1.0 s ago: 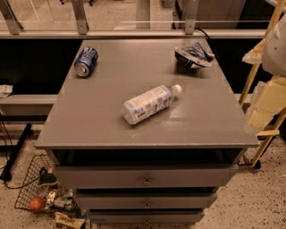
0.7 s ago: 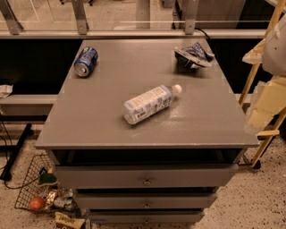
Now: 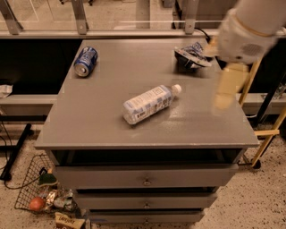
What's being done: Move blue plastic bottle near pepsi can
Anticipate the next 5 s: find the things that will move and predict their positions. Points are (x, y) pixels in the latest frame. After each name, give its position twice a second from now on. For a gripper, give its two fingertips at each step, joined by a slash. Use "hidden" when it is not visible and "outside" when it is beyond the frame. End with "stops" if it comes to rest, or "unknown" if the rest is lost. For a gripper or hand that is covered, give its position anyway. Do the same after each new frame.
clear plastic bottle with blue label: (151, 104) (150, 104) (150, 104) (150, 104) (150, 104) (151, 99) (153, 83) (150, 78) (147, 74) (146, 62) (143, 55)
robot gripper: (218, 112)/(204, 55) (183, 106)/(161, 56) (147, 99)/(118, 58) (151, 113)/(124, 74) (151, 119)/(131, 89) (148, 113)/(138, 93) (147, 94)/(142, 77) (143, 90)/(139, 74) (139, 86)/(136, 70) (137, 73)/(135, 58) (132, 66)/(131, 52)

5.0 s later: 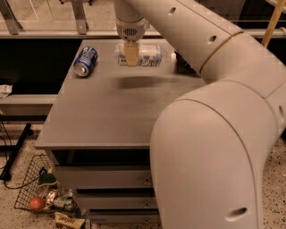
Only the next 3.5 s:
clear plastic bottle with blue label: (143, 55) (131, 59) (122, 62) (120, 63) (119, 64) (117, 65) stops
robot gripper: (132, 66)/(131, 52) (120, 69)/(119, 55) (111, 71)/(110, 57) (109, 72)/(108, 58) (108, 73)/(107, 59) (107, 78)/(105, 55) (111, 78)/(111, 50) (115, 76)/(117, 47)

